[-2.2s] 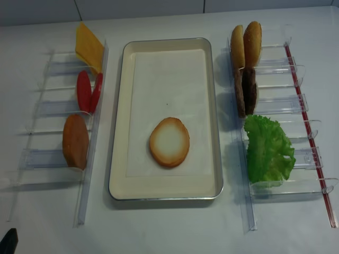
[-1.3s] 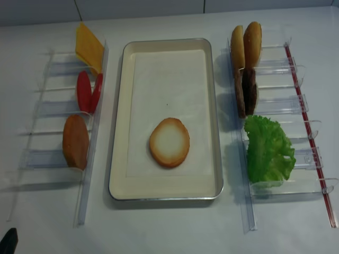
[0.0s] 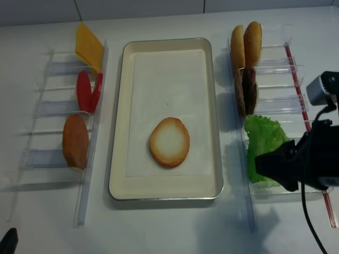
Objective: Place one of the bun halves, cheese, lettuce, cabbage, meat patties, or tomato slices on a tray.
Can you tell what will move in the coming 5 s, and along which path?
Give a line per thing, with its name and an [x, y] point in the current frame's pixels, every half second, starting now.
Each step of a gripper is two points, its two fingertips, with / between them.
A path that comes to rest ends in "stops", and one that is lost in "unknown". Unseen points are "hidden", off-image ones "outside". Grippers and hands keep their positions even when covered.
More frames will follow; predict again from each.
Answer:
green lettuce leaf: [260, 149] [259, 149] [259, 148] [251, 120] [223, 112] [181, 124] [152, 132] [154, 135] [160, 140] [163, 140] [169, 141]
right gripper: [256, 165]/[262, 167] [253, 149]/[261, 152] [258, 141]/[262, 143] [255, 110]/[258, 112] [225, 98]/[228, 100] [176, 108]/[180, 110] [143, 114]/[146, 116] [145, 117]/[149, 118] [152, 123]/[156, 124] [155, 123]/[159, 124] [160, 122]/[165, 125]

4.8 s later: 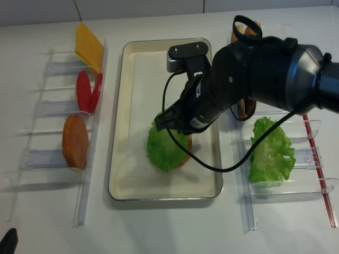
right gripper: [160, 124]/[163, 124] [161, 119]/[168, 128] [167, 112]/[177, 127] [190, 96]/[201, 111] [224, 80]/[237, 96] [309, 22]/[317, 39] outside outside outside outside outside

